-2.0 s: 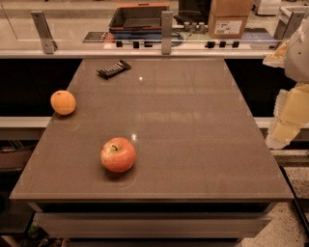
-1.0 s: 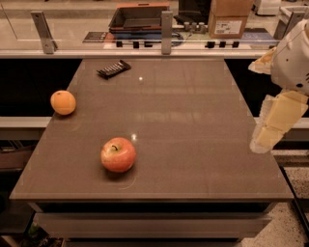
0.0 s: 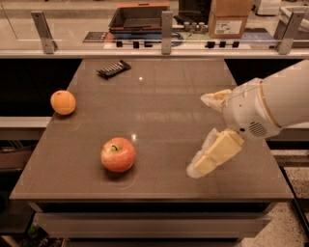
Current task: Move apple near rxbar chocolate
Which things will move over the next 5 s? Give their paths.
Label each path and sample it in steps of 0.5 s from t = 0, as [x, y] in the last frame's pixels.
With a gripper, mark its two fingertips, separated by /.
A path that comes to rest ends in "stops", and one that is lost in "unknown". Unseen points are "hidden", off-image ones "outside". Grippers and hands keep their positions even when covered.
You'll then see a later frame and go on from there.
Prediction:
robot gripper with yellow fingers: [191, 173]/[202, 98] [160, 177]/[180, 108] [143, 177]/[166, 109] [131, 176]/[156, 109] [122, 174]/[147, 111] [120, 182]/[145, 119] [120, 190]/[144, 126] [116, 189]/[139, 121] [107, 191]/[131, 119] [98, 189]/[122, 125] [97, 178]/[115, 132]

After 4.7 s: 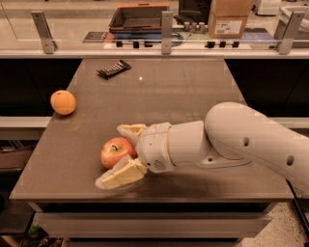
red apple: [118, 155] [115, 157] [113, 159] [112, 160] [112, 151] [116, 123] [122, 100] [128, 81] [131, 67] [128, 69] [125, 71]
robot gripper with yellow fingers: [98, 184]/[119, 128] [96, 175]/[113, 134] [95, 172]/[109, 138] [94, 173]/[107, 139] [94, 163]/[106, 130] [99, 133]/[110, 105] [106, 106]/[118, 83] [112, 84]/[126, 65] [115, 68]/[130, 52] [113, 70]/[128, 55] [111, 72]/[126, 58]

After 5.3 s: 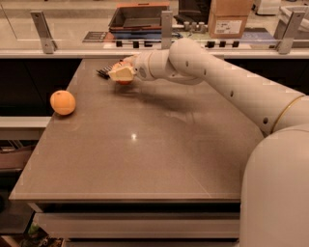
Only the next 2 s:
robot gripper with yellow fingers: [109, 73]/[124, 60] [109, 76]/[124, 63] [107, 76]/[123, 63] [105, 79]/[125, 62] [101, 87]/[134, 58]

